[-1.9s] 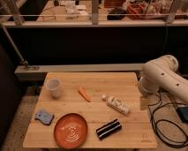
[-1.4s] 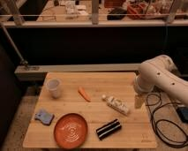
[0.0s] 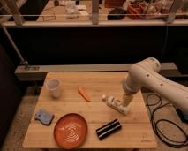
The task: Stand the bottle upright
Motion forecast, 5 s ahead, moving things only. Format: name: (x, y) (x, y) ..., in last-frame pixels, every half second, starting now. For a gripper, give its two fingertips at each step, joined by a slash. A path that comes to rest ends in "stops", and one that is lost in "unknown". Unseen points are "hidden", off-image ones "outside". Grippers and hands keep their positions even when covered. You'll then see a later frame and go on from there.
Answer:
robot's right gripper: (125, 106)/(122, 86) (122, 107)/(119, 87) (120, 109)/(116, 89) (119, 110)/(115, 91) (118, 111)/(114, 92) (117, 112)/(113, 94) (116, 113)/(112, 95) (115, 113)/(112, 95) (115, 113)/(111, 96) stops

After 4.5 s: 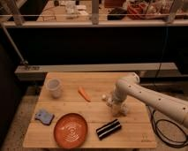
clear plastic bottle with white cap: (117, 105) (117, 105) (117, 105) (117, 105) (117, 105) (117, 105) (117, 105) (118, 103) (118, 99) (118, 98) (119, 96)
robot's right gripper: (114, 113)/(111, 96) (114, 113)/(110, 96) (113, 113)/(110, 96) (113, 113)/(109, 96) (112, 113)/(109, 96) (112, 112)/(109, 96) (111, 110)/(108, 99) (111, 107)/(109, 98) (111, 102)/(110, 98) (111, 99)/(110, 97) (111, 97)/(110, 94)

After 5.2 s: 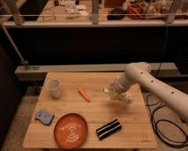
clear plastic bottle with white cap: (119, 95) (118, 93) (117, 91) (116, 90) (115, 88) (114, 87) (113, 86) (111, 85) (109, 85) (106, 85) (105, 87)
robot's right gripper: (111, 96)/(110, 93) (110, 93)/(110, 91) (110, 91)/(109, 89) (109, 90)/(109, 88) (108, 89)/(107, 87) (108, 87)/(107, 85) (107, 86)/(106, 83) (106, 85)/(105, 83) (104, 84)/(104, 82) (103, 85)/(102, 82) (102, 86)/(102, 83)

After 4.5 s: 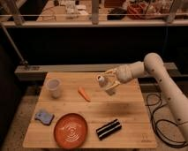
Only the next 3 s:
clear plastic bottle with white cap: (106, 85) (105, 87) (103, 88) (102, 89) (101, 91) (101, 92) (101, 93)
robot's right gripper: (103, 85)/(102, 82) (102, 86)/(102, 83) (101, 87)/(101, 85) (101, 89)/(100, 87) (100, 91)/(99, 88) (99, 92)/(99, 90) (99, 94)/(99, 91)

